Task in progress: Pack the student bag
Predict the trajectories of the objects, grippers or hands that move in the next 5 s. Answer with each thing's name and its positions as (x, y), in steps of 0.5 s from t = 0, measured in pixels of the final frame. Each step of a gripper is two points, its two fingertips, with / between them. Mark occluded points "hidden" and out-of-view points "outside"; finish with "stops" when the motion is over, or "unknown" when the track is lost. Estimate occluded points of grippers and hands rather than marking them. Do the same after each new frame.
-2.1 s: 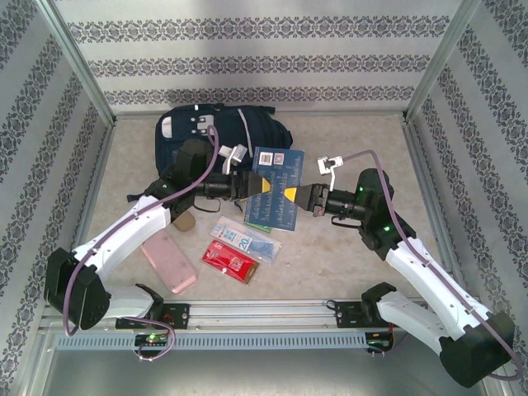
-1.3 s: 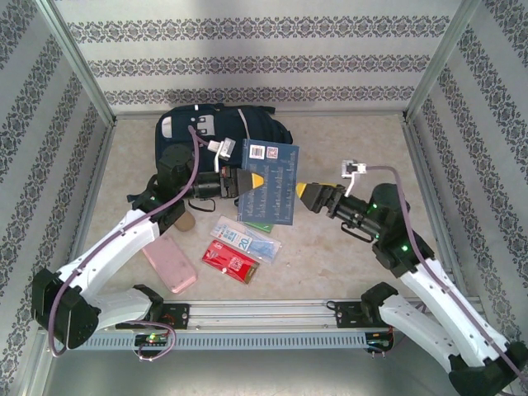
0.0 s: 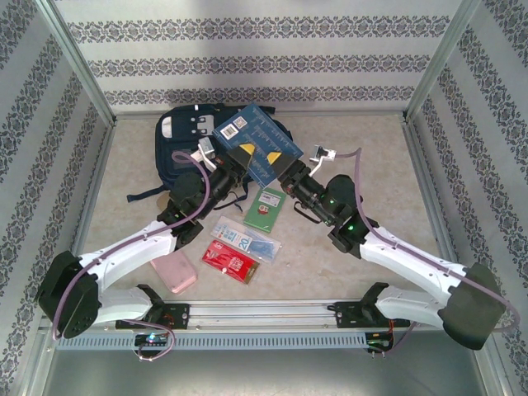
blue book: (258, 146) (285, 144) (311, 163) (336, 181) (330, 183) (329, 184) (329, 184) (336, 180) (328, 177) (303, 182) (280, 176)
navy backpack: (221, 148) (221, 148) (221, 148) (221, 148) (221, 148) (222, 148) (223, 148) (240, 150) (260, 155) (264, 161) (264, 161)
robot's left gripper: (252, 149)/(253, 147) (254, 156)/(258, 148) (237, 118)/(251, 110) (243, 127)/(259, 119) (244, 131)/(256, 124) (252, 131)/(257, 128) (254, 135)/(254, 134) (256, 109)/(256, 109) (264, 118)/(264, 118) (269, 121)/(269, 121) (273, 120)/(273, 120)
robot's right gripper: (270, 156)/(272, 161) (294, 157)/(295, 158) (349, 179)/(350, 181) (342, 188)/(344, 190) (336, 190)/(338, 191) (333, 192)/(334, 194) (335, 191)/(337, 193) (345, 187)/(348, 188) (337, 185)/(339, 186) (316, 186)/(317, 187) (280, 174)/(282, 175)

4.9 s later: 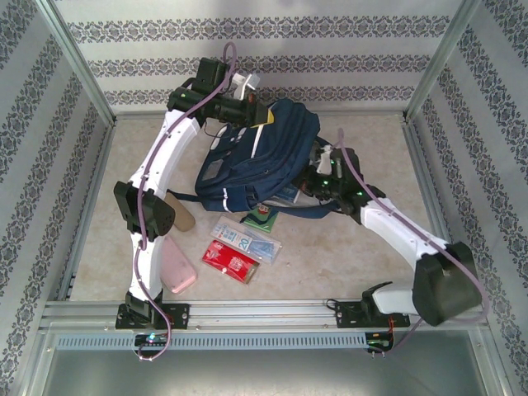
navy backpack: (264, 162) (264, 159) (260, 154) (245, 136) (218, 146) stops
robot's left gripper: (272, 120)/(272, 120) (272, 117)/(272, 117) (263, 112)/(263, 112) (242, 93)/(242, 92) (237, 111)/(248, 105) (222, 162)/(236, 151) (240, 211)/(250, 202) (244, 220)/(253, 212) (247, 219)/(256, 210) stops
robot's right gripper: (288, 178)/(290, 179) (255, 157)/(262, 161) (257, 154)/(278, 161) (289, 160)/(314, 164) (278, 190)/(300, 191) (254, 187)/(271, 187) (250, 186)/(269, 185) (258, 194)/(276, 193) (266, 199)/(281, 200) (271, 200)/(279, 202) (274, 202)/(274, 202)

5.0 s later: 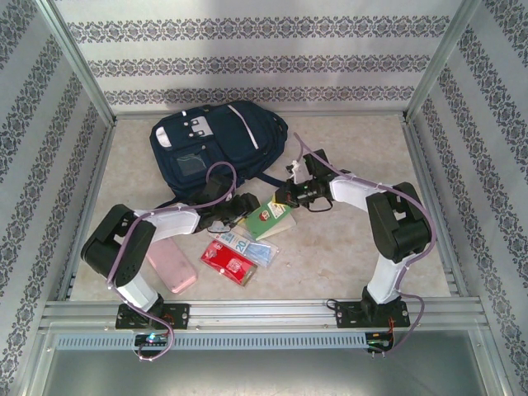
small green notebook: (270, 218) (271, 209) (270, 206) (271, 203) (271, 191) (273, 188) (275, 194) (276, 200) (276, 205) (313, 193) (326, 204)
clear packet with blue print: (243, 243) (244, 243) (253, 239) stops
robot's left gripper: (247, 216)/(259, 207) (238, 222)/(253, 209) (252, 212)/(258, 204) (254, 203)/(256, 199) (252, 187)/(254, 185) (262, 172)/(266, 174) (259, 191)/(262, 195) (270, 206)/(272, 211) (274, 215)/(275, 220) (273, 177)/(283, 202) (251, 126)/(267, 125)
robot's right gripper: (274, 201)/(274, 202) (277, 193)/(277, 193) (277, 192)/(277, 192) (277, 194)/(283, 204) (280, 190)/(292, 204) (299, 176)/(315, 188) (296, 181)/(306, 200) (277, 179)/(283, 202) (281, 194)/(282, 197) (323, 180)/(324, 183) (338, 188)/(341, 191)

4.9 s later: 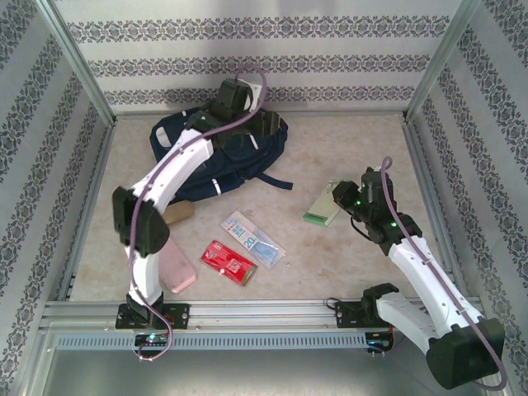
navy backpack: (218, 148) (218, 148) (218, 148) (218, 148) (219, 148) (228, 147) (257, 144) (262, 148) (267, 153) (266, 150) (261, 143)
small green notebook: (326, 203) (324, 207) (323, 207) (320, 210) (320, 210) (339, 207) (347, 200) (324, 180) (301, 159) hidden hidden
robot's left gripper: (257, 119)/(275, 122) (234, 129)/(246, 120) (240, 125)/(250, 116) (246, 121)/(252, 114) (250, 123)/(250, 122) (260, 117)/(261, 117) (273, 110)/(273, 109) (270, 112)/(270, 111) (284, 112)/(284, 111) (283, 109)/(284, 108) (274, 104)/(274, 104)
robot's right gripper: (337, 189)/(340, 191) (334, 193)/(337, 195) (333, 193)/(336, 196) (330, 199)/(332, 201) (330, 198)/(332, 201) (349, 193)/(352, 195) (357, 186)/(361, 188) (334, 165)/(337, 167) (307, 144)/(309, 147) (264, 149)/(267, 152) (257, 141)/(273, 153)

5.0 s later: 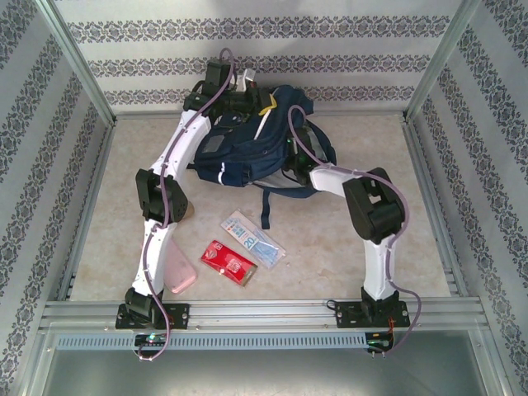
pink pencil case: (168, 261) (168, 261) (168, 261) (168, 261) (168, 261) (168, 261) (171, 259) (184, 234) (199, 213) (227, 205) (232, 207)
robot's left gripper: (274, 104)/(274, 104) (274, 110)/(274, 110) (258, 120)/(269, 111) (173, 187)/(200, 169) (147, 266)/(175, 247) (155, 267)/(180, 248) (158, 267)/(182, 248) (164, 245)/(182, 225) (193, 217)/(209, 194) (213, 209)/(228, 186) (219, 212)/(234, 188)
robot's right gripper: (258, 141)/(273, 153) (301, 159)/(321, 171) (309, 162)/(337, 167) (288, 190)/(316, 187) (294, 203)/(321, 200) (295, 205)/(322, 202) (293, 207)/(320, 205) (290, 211)/(315, 208) (251, 222)/(268, 218) (230, 223)/(246, 219) (229, 214)/(238, 214)

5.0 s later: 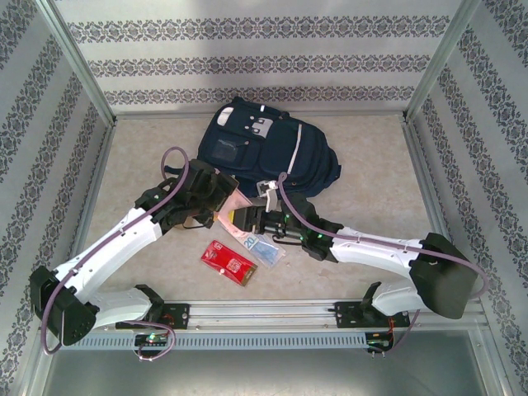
pink pencil case: (232, 207) (236, 203) (326, 178) (352, 178) (363, 186) (359, 188) (356, 189) (354, 189) stops
robot's left gripper: (219, 212)/(234, 188) (221, 208)/(239, 182) (235, 140)/(265, 129) (287, 143)/(307, 143) (296, 146)/(309, 145) (295, 154)/(308, 153) (293, 157)/(305, 156) (298, 157)/(299, 157) (294, 147)/(295, 147) (293, 154)/(299, 153) (294, 159)/(299, 158)
robot's right gripper: (229, 214)/(238, 214) (236, 211)/(241, 211) (313, 190)/(320, 192) (364, 196)/(373, 200) (355, 199)/(364, 203) (353, 200)/(361, 204) (349, 201)/(356, 205) stops

